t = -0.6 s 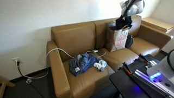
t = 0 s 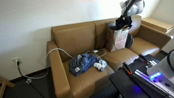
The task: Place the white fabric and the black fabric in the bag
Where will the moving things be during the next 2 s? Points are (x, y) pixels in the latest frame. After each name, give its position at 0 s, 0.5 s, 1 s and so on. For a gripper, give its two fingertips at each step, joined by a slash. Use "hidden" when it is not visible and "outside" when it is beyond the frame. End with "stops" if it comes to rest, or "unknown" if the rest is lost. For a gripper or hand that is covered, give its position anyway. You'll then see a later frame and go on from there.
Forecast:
black fabric: (122, 24) (122, 24) (117, 26) (118, 26) (117, 27)
gripper: (126, 8)/(126, 8) (125, 9)/(124, 9) (115, 16)/(115, 16) (121, 17)/(121, 17) (128, 21)/(127, 19)

